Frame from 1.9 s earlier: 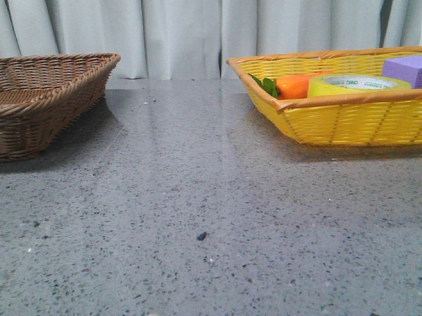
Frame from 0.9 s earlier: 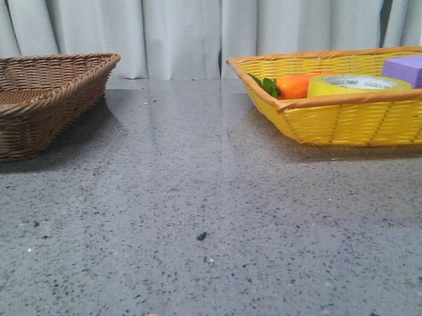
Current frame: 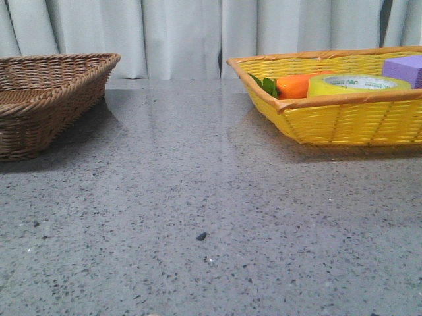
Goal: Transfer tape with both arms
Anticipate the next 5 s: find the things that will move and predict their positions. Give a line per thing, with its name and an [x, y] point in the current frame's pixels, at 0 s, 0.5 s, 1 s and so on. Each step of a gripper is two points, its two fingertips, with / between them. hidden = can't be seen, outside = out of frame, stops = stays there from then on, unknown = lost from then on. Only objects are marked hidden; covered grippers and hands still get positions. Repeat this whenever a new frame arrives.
yellow tape roll: [359, 103] [359, 103] [359, 103] [359, 103] [359, 103] [359, 103] [361, 100] [354, 76] [252, 10] [219, 60] [185, 109]
robot's right gripper: outside outside outside outside outside [361, 47]/[390, 44] [353, 93]/[374, 90] [358, 66]/[367, 65] outside [170, 84]/[179, 83] [163, 55]/[185, 53]

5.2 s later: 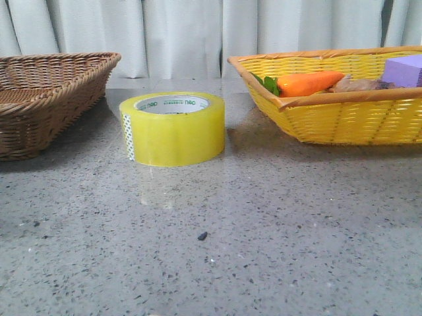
yellow tape roll: [172, 129] [172, 129] [172, 129] [169, 122] [151, 87] [106, 69] [19, 76] [6, 99] stops
robot's left gripper: outside outside [187, 85]/[209, 95] [201, 135]/[222, 147] [208, 144]/[219, 151] outside [19, 67]/[30, 69] [35, 94]/[53, 98] outside outside outside

